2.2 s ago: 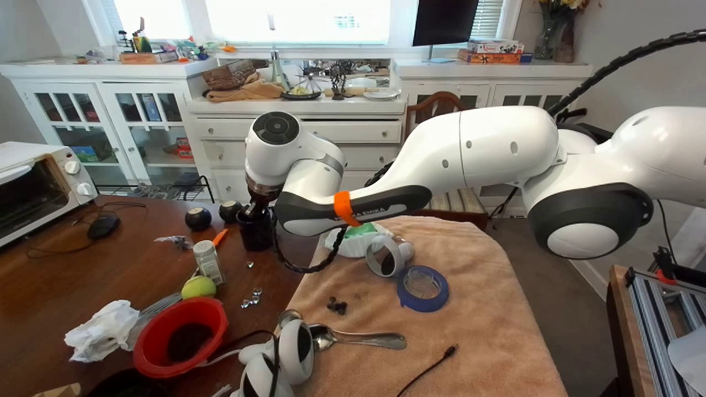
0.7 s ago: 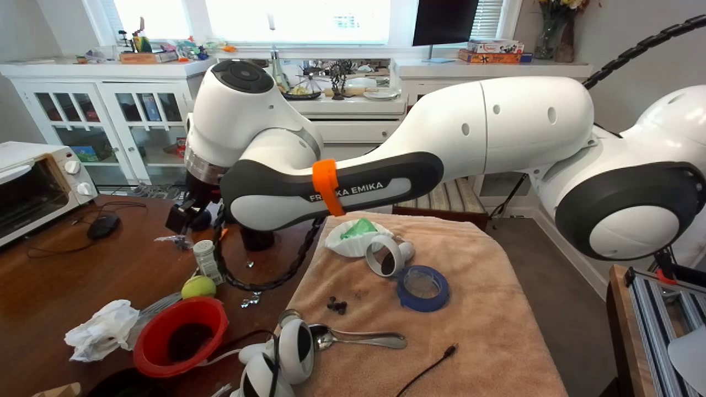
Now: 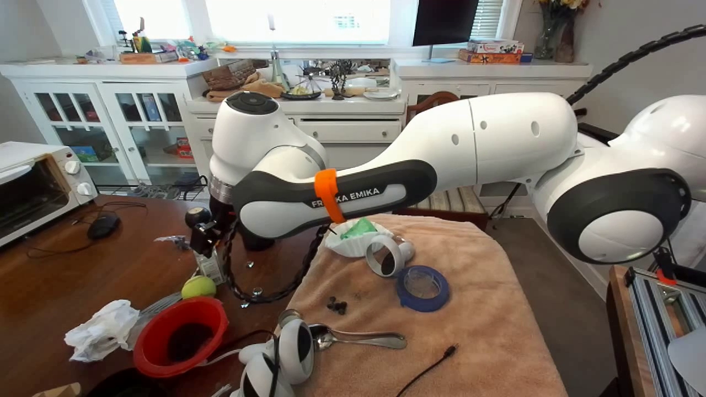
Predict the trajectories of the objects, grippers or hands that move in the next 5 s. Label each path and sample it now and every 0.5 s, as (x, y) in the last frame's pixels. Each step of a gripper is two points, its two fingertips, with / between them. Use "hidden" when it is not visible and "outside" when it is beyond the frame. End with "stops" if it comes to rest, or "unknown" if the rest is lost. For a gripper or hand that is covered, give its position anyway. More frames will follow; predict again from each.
gripper: (240, 229)/(209, 253) (250, 244)/(222, 267) (257, 248)/(232, 272) (261, 244)/(242, 270) (262, 250)/(247, 277) (256, 250)/(241, 275) (256, 252)/(241, 272) (249, 260)/(244, 265) (247, 251)/(242, 256) (229, 220)/(223, 225) (235, 197)/(228, 202)

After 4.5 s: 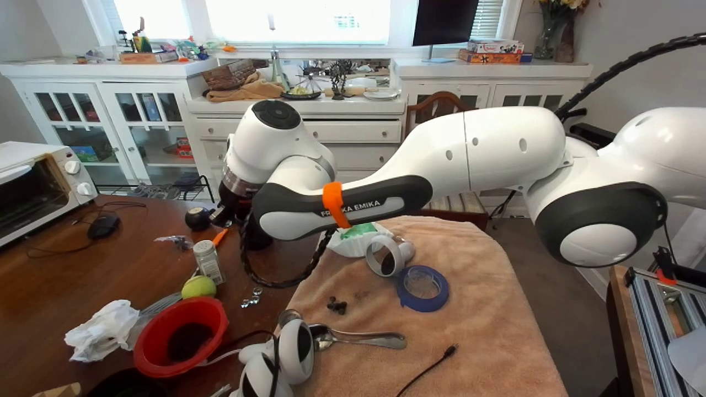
gripper: (228, 218)/(222, 223) (235, 197)/(229, 202) (251, 197)/(245, 201) (267, 198)/(253, 208) (254, 189)/(224, 209) (225, 203)/(188, 222) (260, 227)/(227, 249) (266, 228)/(235, 251) (275, 244)/(250, 270) (281, 252)/(261, 279) (282, 251)/(264, 279)

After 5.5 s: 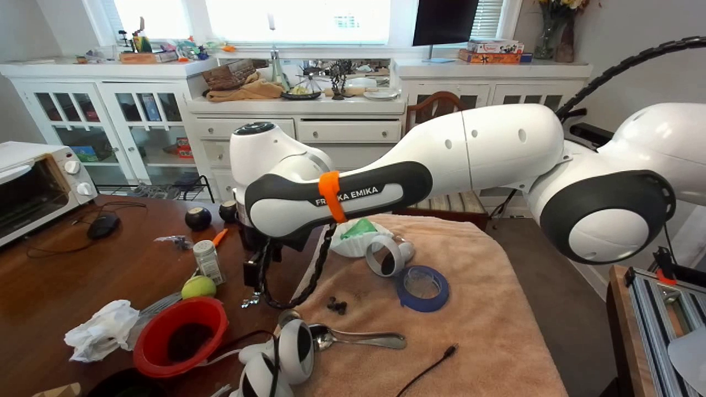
gripper: (277, 260)/(262, 289) (266, 268)/(253, 298) (266, 273)/(255, 301) (266, 279)/(260, 296) (266, 282)/(261, 295) (264, 285)/(262, 290) (258, 256)/(256, 261) (265, 217)/(263, 221) (269, 205)/(266, 209) (264, 202)/(261, 205) (265, 205)/(258, 214)

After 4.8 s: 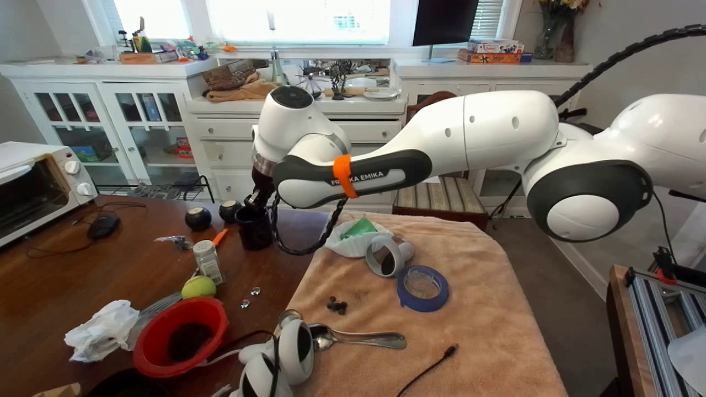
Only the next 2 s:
gripper: (262, 204)/(259, 208) (267, 202)/(253, 218) (259, 195)/(238, 218) (246, 206)/(220, 230) (258, 217)/(228, 241)

